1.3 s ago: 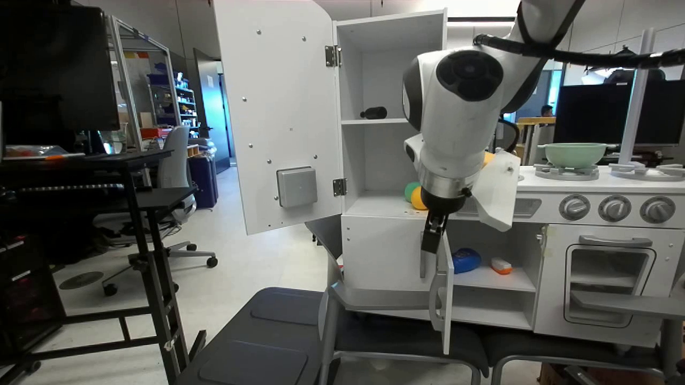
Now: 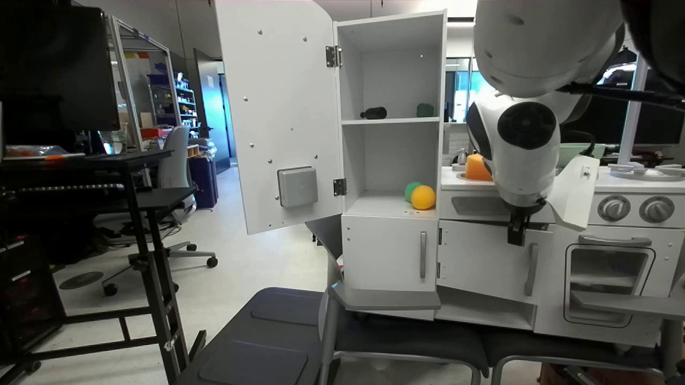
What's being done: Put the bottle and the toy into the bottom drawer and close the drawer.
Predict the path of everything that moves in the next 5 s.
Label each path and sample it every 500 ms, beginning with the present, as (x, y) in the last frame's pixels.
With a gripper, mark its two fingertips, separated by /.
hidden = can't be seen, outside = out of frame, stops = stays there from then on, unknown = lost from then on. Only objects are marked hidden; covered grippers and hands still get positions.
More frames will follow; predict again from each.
gripper: (524, 205)/(516, 238) (532, 207)/(525, 240) (514, 229)/(514, 266) (523, 246)/(527, 288) (532, 259)/(537, 299) (539, 255)/(541, 292) (539, 254)/(540, 290) (539, 262)/(543, 301) (545, 207)/(541, 240) (569, 192)/(565, 223) (555, 176)/(547, 203)

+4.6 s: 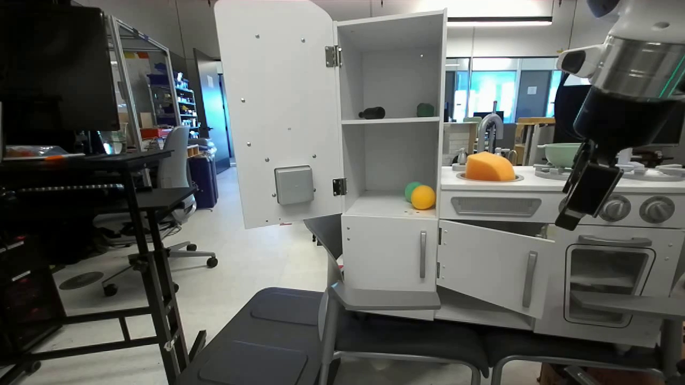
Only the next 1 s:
gripper: (568, 194)/(564, 226) (547, 170)/(539, 196) (533, 145)/(520, 167)

